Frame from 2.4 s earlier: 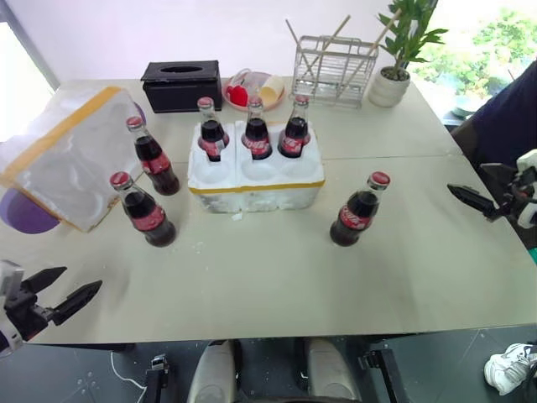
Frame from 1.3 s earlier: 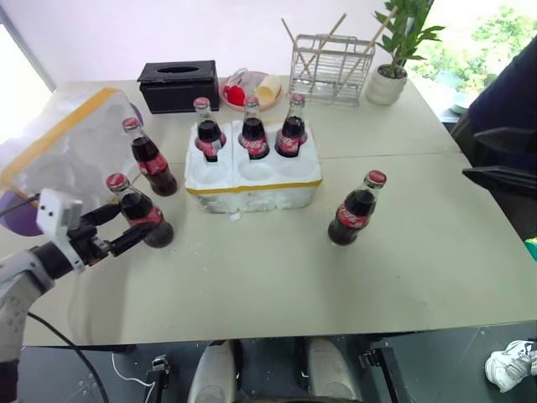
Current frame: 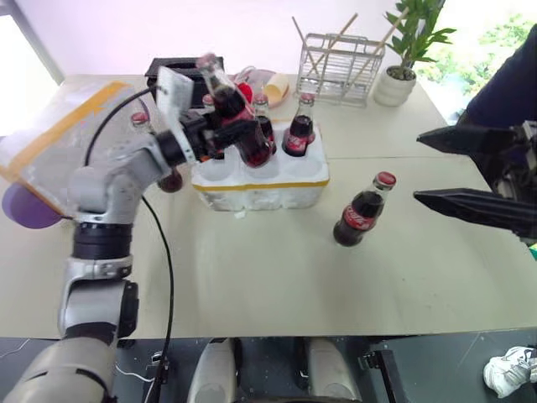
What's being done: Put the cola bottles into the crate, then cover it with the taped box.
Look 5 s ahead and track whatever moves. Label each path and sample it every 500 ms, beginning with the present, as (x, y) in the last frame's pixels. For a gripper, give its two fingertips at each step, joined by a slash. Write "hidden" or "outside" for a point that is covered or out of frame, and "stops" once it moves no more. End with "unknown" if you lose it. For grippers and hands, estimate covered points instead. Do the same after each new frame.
glass cola bottle: (237, 117) (267, 150) (265, 158) stops
glass cola bottle: (154, 160) (154, 160) (154, 160) (161, 157) (164, 156) (170, 150) (200, 123) (205, 126) (212, 144) (221, 157) (221, 159)
left gripper: (243, 113)/(258, 124) (266, 131)/(280, 155) (201, 109)/(231, 137) (164, 134)/(192, 152) (158, 147)/(183, 159) (173, 144)/(194, 154) (208, 121)/(227, 133) (212, 125)/(234, 140) (213, 138)/(233, 155) (207, 109)/(225, 127) (249, 179)/(256, 212)
right gripper: (415, 139)/(412, 195) (404, 143)/(394, 190) (389, 144)/(377, 186) (380, 143)/(370, 187) (375, 142)/(365, 187) (377, 144)/(365, 187) (380, 144)/(366, 184) (379, 144)/(363, 184) (385, 147)/(368, 183) (414, 171)/(393, 203) (398, 210)/(373, 232)

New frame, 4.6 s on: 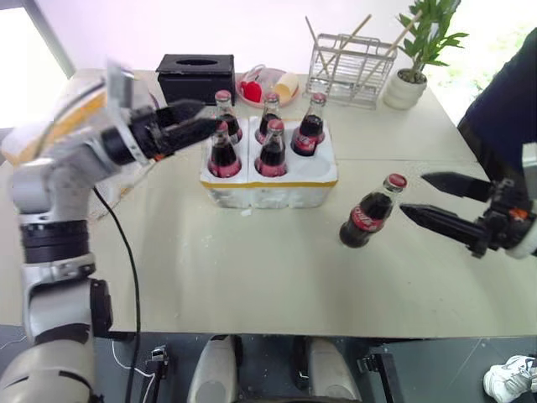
glass cola bottle: (362, 212) (362, 212) (362, 212) (344, 186) (320, 152) (298, 153) (299, 155) (306, 155) stops
white foam box with yellow tape: (73, 154) (73, 154) (73, 154) (73, 154) (73, 154) (73, 154) (73, 154) (73, 154) (74, 153) (77, 132) (122, 99)
left gripper: (206, 103)/(223, 122) (260, 198)/(264, 235) (270, 191)/(276, 228) (257, 182)/(266, 217) (242, 172)/(255, 205) (211, 167)/(225, 200) (119, 165)/(136, 199) outside (23, 191)/(37, 205) (38, 178)/(50, 190) (69, 132)/(78, 143)
right gripper: (420, 176)/(399, 207) (393, 218)/(367, 238) (362, 201)/(338, 217) (339, 176)/(319, 191) (316, 144)/(297, 161) (323, 136)/(299, 162) (386, 114)/(367, 151) (374, 113)/(362, 157) (376, 115)/(359, 157) (380, 122)/(363, 165) (379, 127)/(362, 168)

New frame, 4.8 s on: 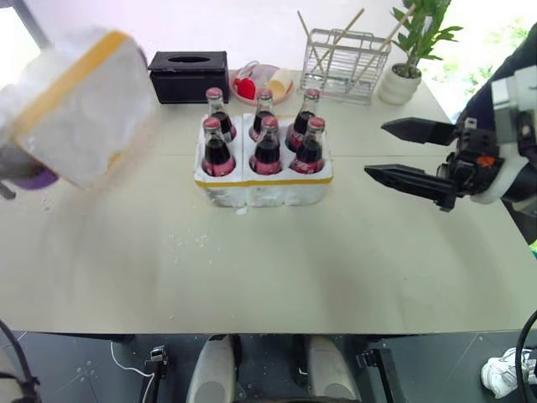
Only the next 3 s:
white foam box with yellow tape: (76, 109) (192, 83) (247, 64) (253, 75) (267, 107) (265, 121) (262, 126)
left gripper: (34, 158)/(45, 169) (122, 93)/(127, 105) (165, 58)/(168, 70) (166, 70)/(170, 82) (184, 101)/(186, 112) (159, 134)/(172, 156) (104, 148)/(122, 169)
right gripper: (380, 127)/(363, 169) (378, 129)/(360, 166) (378, 131)/(358, 166) (379, 130)/(358, 164) (380, 128)/(358, 162) (384, 144)/(364, 176) (393, 155)/(373, 186)

